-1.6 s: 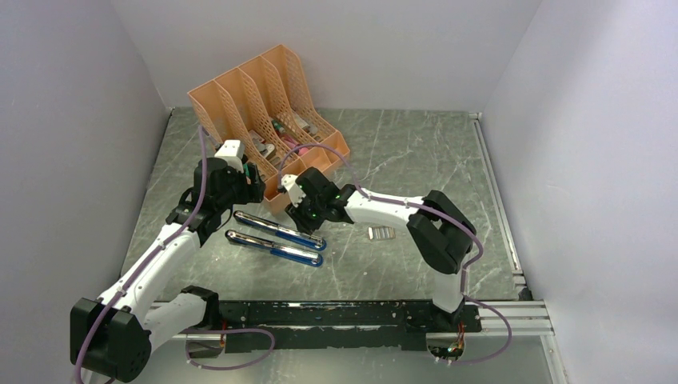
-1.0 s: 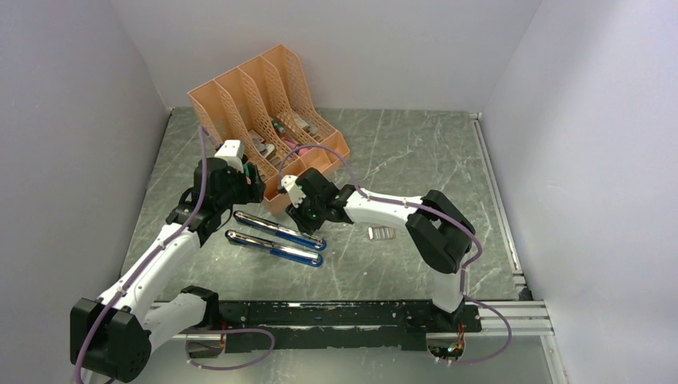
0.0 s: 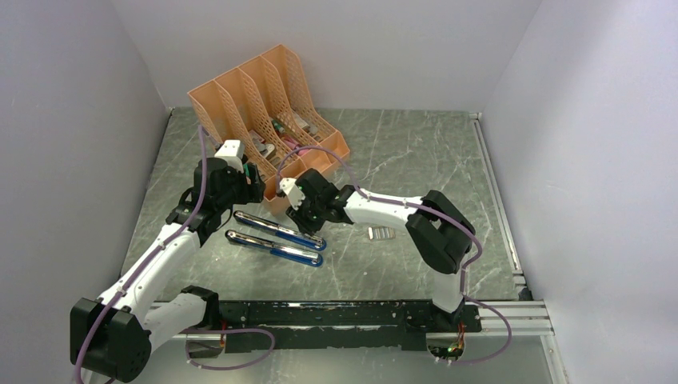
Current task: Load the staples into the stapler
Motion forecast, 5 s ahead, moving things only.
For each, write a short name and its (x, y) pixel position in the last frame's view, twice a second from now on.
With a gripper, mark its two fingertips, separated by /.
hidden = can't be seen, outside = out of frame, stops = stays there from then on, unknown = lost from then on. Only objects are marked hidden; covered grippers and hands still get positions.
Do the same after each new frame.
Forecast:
robot's right gripper: (301, 232)/(305, 226) (303, 236)/(307, 230) (306, 238)/(310, 231) (313, 241)/(317, 235) (318, 242)/(323, 236) (312, 234)/(317, 227) (340, 224)/(348, 219) (383, 221)/(387, 220) (385, 226)/(389, 226) (387, 229)/(390, 229) (387, 232)/(390, 232)

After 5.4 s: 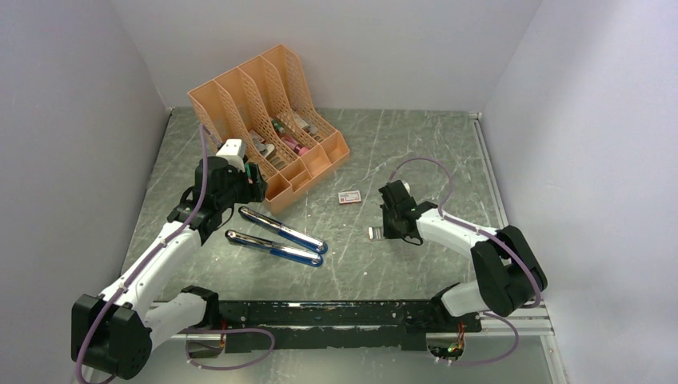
silver staple strip: hidden hidden hidden (341, 160) (331, 146) (316, 153) (310, 156) stops
robot's left gripper: (245, 183)/(266, 184) (245, 183)/(266, 184) (247, 178)/(271, 180) (263, 141)/(284, 155) (292, 129)/(298, 158) (309, 139)/(309, 171) (315, 147)/(313, 174) (314, 154)/(313, 172) stops
robot's right gripper: (387, 234)/(390, 234) (389, 234)/(389, 234) (386, 216)/(386, 216) (348, 169)/(348, 169) (333, 142)/(333, 142) (315, 152)/(315, 152) (310, 155)/(310, 155) stops

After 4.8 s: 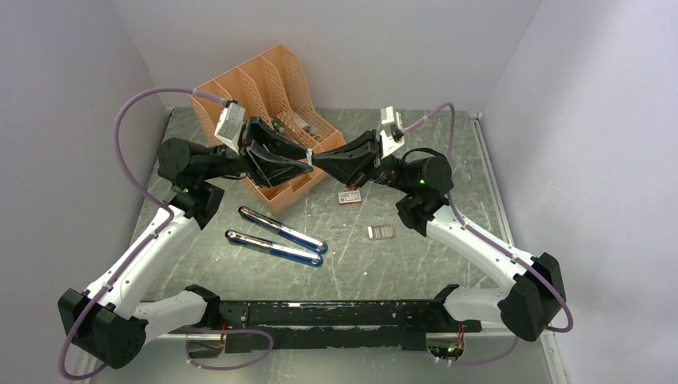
robot's left gripper: (314, 156)/(313, 169) (313, 155)/(312, 170) (313, 155)/(312, 165) (312, 157)/(312, 163) (312, 158)/(312, 162) (312, 161)/(312, 165) (314, 161)/(313, 165) (335, 171)/(336, 174) (355, 234)/(356, 237) (342, 268)/(342, 271) (318, 275)/(319, 278)
robot's right gripper: (310, 156)/(310, 156) (310, 156)/(310, 156) (310, 157)/(310, 157) (310, 158)/(310, 158) (310, 158)/(310, 156) (312, 161)/(313, 152) (328, 158)/(331, 149) (381, 144)/(400, 148) (431, 153)/(447, 163) (424, 160)/(439, 169) (418, 163)/(432, 172)

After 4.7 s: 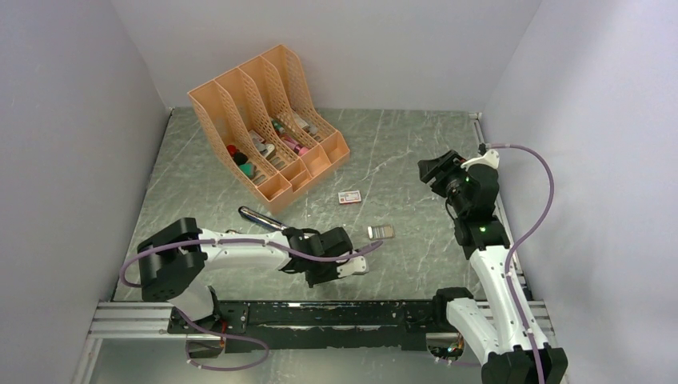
robot's left gripper: (323, 277)/(323, 281) (317, 275)/(317, 278) (315, 270)/(317, 282) (293, 187)/(308, 201) (260, 166)/(279, 173) (247, 159)/(268, 166) stops
robot's right gripper: (421, 162)/(436, 171) (416, 164)/(431, 172) (413, 160)/(429, 166) (395, 167)/(412, 162) (327, 235)/(332, 212) (325, 285)/(323, 271) (321, 285)/(319, 270) (318, 285)/(315, 270) (316, 281)/(314, 271) stops

